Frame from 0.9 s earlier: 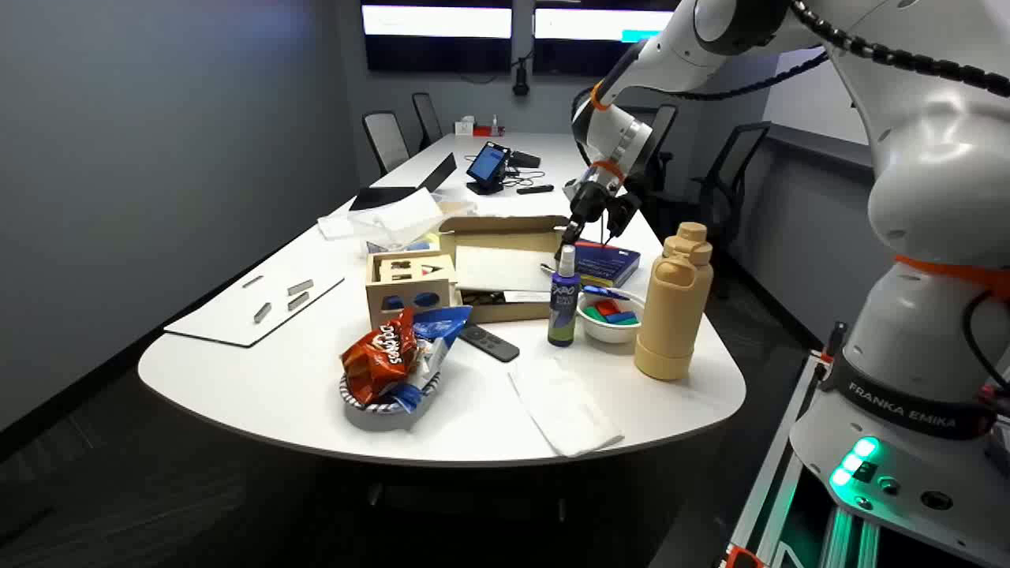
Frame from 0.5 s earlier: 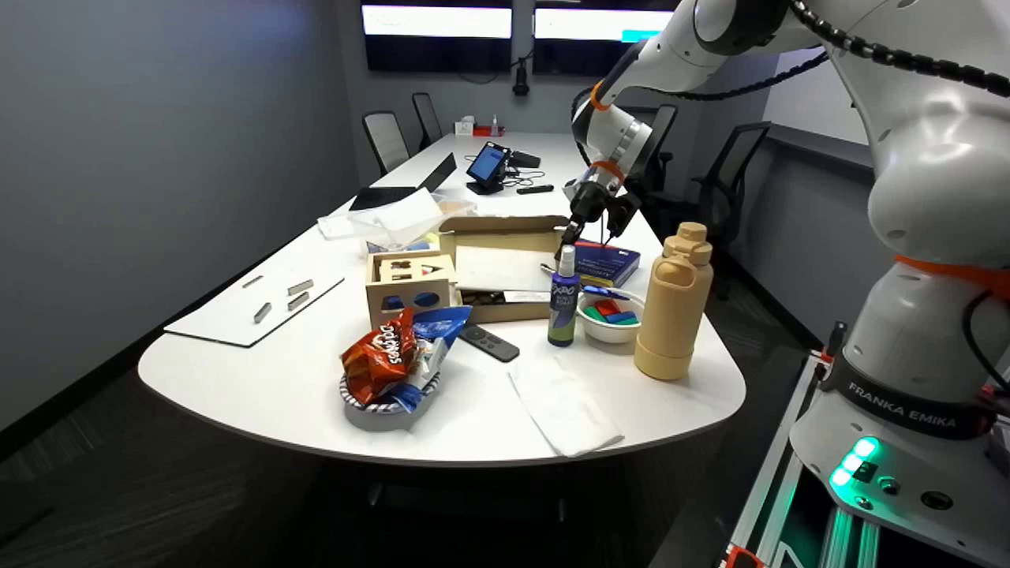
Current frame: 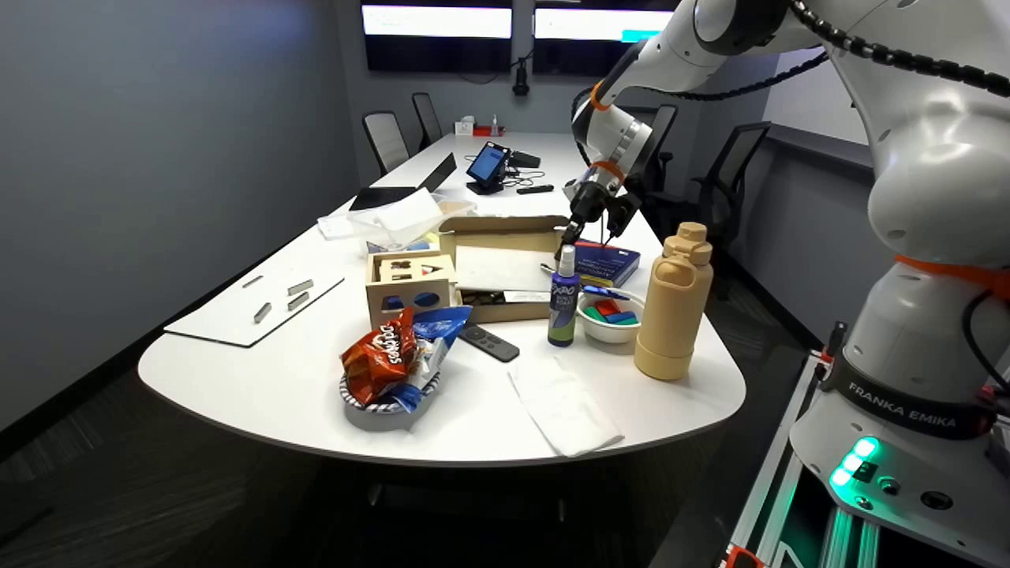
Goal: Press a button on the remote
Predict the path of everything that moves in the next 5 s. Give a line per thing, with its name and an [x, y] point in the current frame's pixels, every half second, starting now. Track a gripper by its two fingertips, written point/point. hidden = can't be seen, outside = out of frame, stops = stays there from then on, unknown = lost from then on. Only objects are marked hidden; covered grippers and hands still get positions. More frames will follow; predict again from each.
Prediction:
gripper: [560, 260]/[568, 242] [560, 260]/[568, 242] [558, 260]/[565, 242] [540, 239]/[543, 234] [520, 234]/[529, 242] [512, 261]/[520, 275] [503, 286]/[503, 287] [515, 294]/[515, 294] [489, 310]/[489, 311] [478, 320]/[478, 320] [476, 323]/[477, 323]

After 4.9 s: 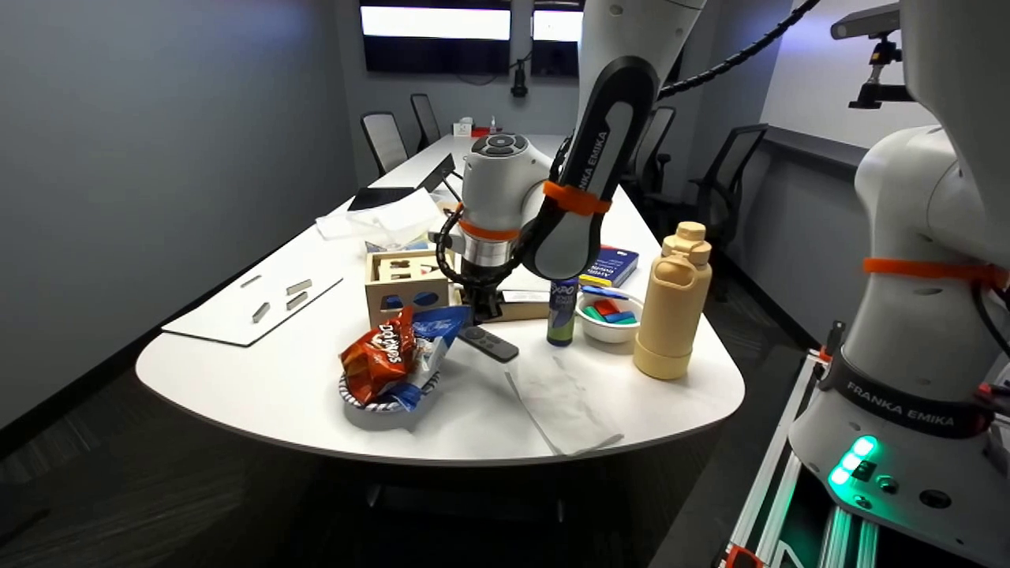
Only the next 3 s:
gripper: [477, 322]/[477, 323] [480, 327]/[480, 327] [479, 336]/[479, 336] [480, 334]/[480, 335] [482, 334]/[482, 334] [468, 313]/[468, 314] [471, 282]/[476, 294]

